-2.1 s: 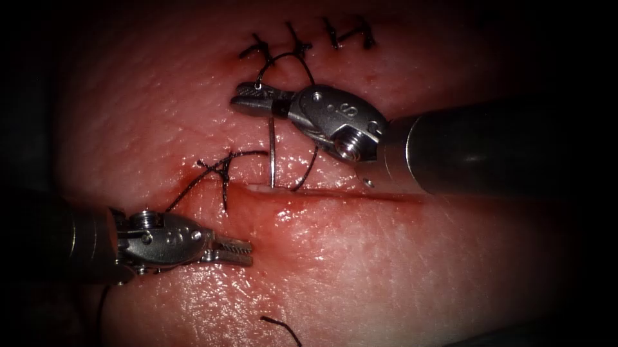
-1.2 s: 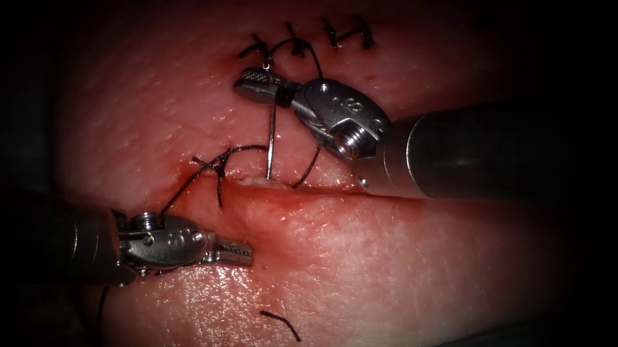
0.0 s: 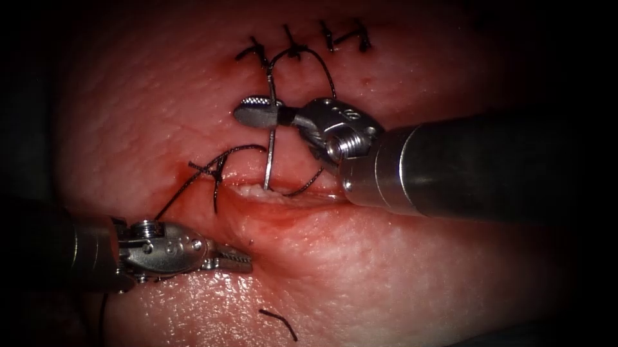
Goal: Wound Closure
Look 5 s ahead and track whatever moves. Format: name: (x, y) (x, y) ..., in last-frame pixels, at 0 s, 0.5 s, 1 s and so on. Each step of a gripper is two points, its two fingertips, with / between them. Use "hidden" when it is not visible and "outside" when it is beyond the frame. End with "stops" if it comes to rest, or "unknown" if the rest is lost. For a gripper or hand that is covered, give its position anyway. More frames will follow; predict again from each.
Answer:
curved suture needle: (267, 159) (262, 182) (257, 204) (254, 219) (258, 206) (266, 178) (265, 172) (267, 169) stops
black suture thread: (315, 109) (310, 116) (305, 122) (301, 127) (304, 125) (311, 119) (309, 120) (310, 120) (310, 120) (310, 121) (309, 127)
left gripper: (252, 258)/(251, 269) (250, 261)/(248, 271) (248, 263)/(245, 273) (246, 262)/(244, 271) (247, 254)/(245, 264) (247, 248)/(246, 260) (248, 238)/(248, 260) (253, 208)/(254, 260) (276, 208)/(275, 245) (293, 205)/(292, 230) (290, 193)/(289, 213)
right gripper: (239, 102)/(233, 114) (232, 133)/(227, 142) (225, 163)/(221, 171) (220, 182)/(216, 189) (234, 169)/(225, 183) (257, 137)/(238, 159) (266, 114)/(248, 137) (286, 97)/(270, 122) (313, 113)/(299, 149) (331, 134)/(319, 179) (311, 175)/(303, 223)

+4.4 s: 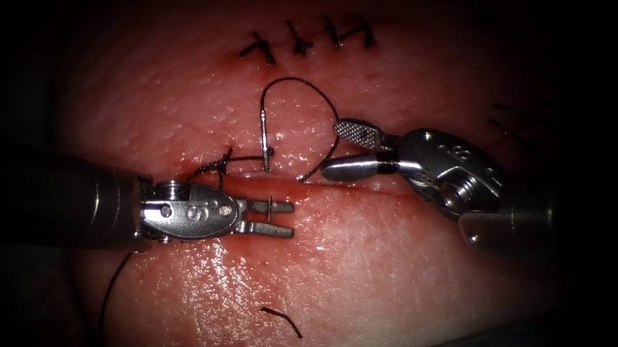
curved suture needle: (267, 168) (265, 166) (262, 164) (257, 164) (241, 170) (221, 144) (197, 114) (171, 85) (163, 84) (166, 102) (131, 119)
black suture thread: (310, 120) (309, 126) (308, 132) (306, 139) (302, 150) (289, 158) (270, 130) (249, 92) (250, 76) (265, 75) (247, 75)
left gripper: (294, 207)/(293, 233) (290, 195)/(289, 217) (287, 183)/(286, 200) (282, 173)/(280, 186) (268, 169)/(262, 180) (248, 143)/(239, 161) (222, 118)/(218, 143) (196, 94)/(197, 125) (183, 99)/(188, 131) (180, 122)/(185, 153) (140, 143)/(145, 174)
right gripper: (335, 126)/(323, 171) (315, 167)/(306, 214) (296, 208)/(289, 257) (281, 239)/(277, 291) (287, 236)/(282, 287) (289, 232)/(283, 284) (287, 229)/(282, 280) (286, 225)/(281, 276) (284, 214)/(279, 266) (282, 197)/(277, 252) (281, 181)/(276, 234)

